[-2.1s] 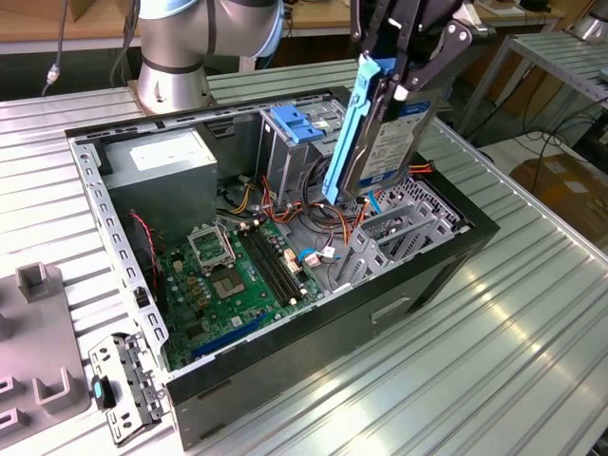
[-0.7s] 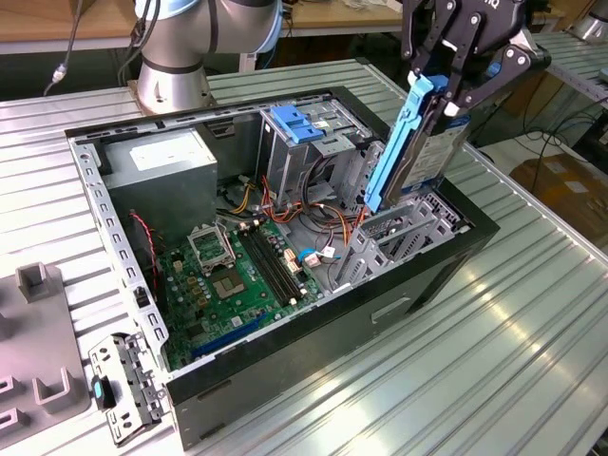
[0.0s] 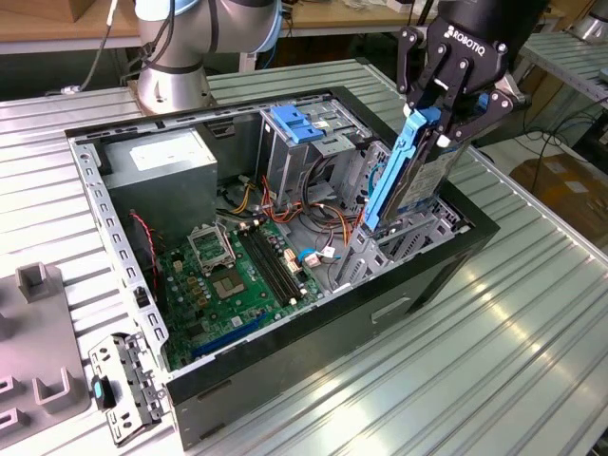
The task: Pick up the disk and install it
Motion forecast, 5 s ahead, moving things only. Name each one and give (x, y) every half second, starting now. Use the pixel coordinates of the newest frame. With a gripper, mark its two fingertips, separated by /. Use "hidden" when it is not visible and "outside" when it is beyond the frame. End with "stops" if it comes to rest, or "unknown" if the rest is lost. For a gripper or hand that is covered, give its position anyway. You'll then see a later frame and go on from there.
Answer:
hard disk in blue caddy: (427, 162) (426, 163) (425, 165) (424, 168) (423, 170) (419, 180) (409, 199) (399, 218) (390, 237) (382, 253) (382, 253)
gripper: (410, 140)/(428, 156) (411, 143)/(428, 159) (410, 144)/(428, 161) (410, 146)/(427, 162) (409, 150)/(427, 166) (408, 152)/(426, 168) (407, 154)/(425, 170) (407, 154)/(424, 170) (407, 154)/(424, 170) (405, 153)/(426, 173) (403, 165)/(418, 179)

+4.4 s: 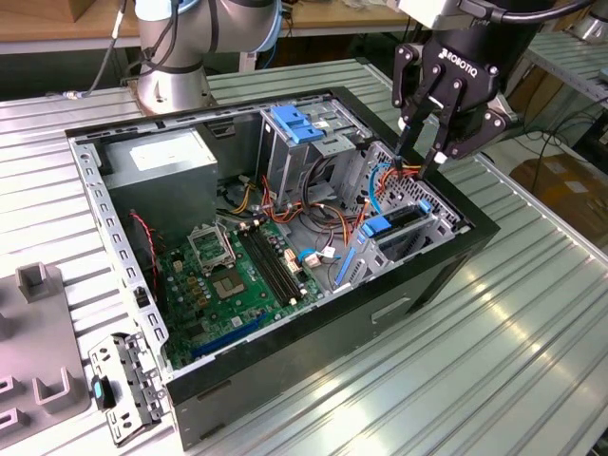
gripper: (405, 152)/(427, 172) (402, 160)/(422, 179) (407, 179)/(407, 180) (404, 187)/(404, 187) (403, 187)/(404, 188) (403, 187)/(404, 188) (404, 187)/(405, 187) (410, 185)/(410, 185) (416, 183)/(416, 183) (419, 181)/(419, 182) (420, 181)/(421, 181)

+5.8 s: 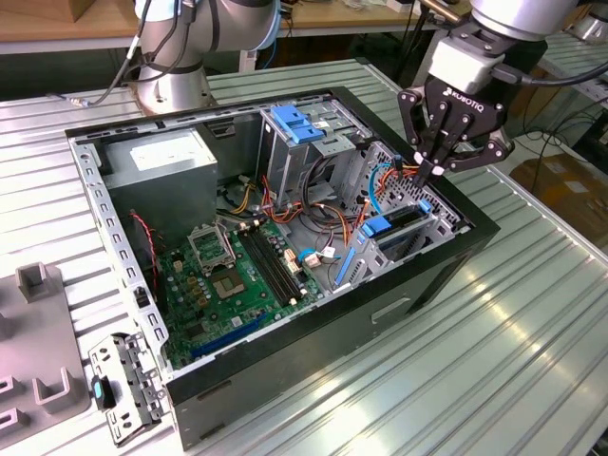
gripper: (422, 180)/(423, 180) (422, 180)/(423, 180) (422, 180)/(423, 180) (422, 180)/(423, 180) (424, 179)/(424, 179) (431, 171)/(431, 172) (433, 165)/(433, 166) (437, 160)/(438, 161) stops

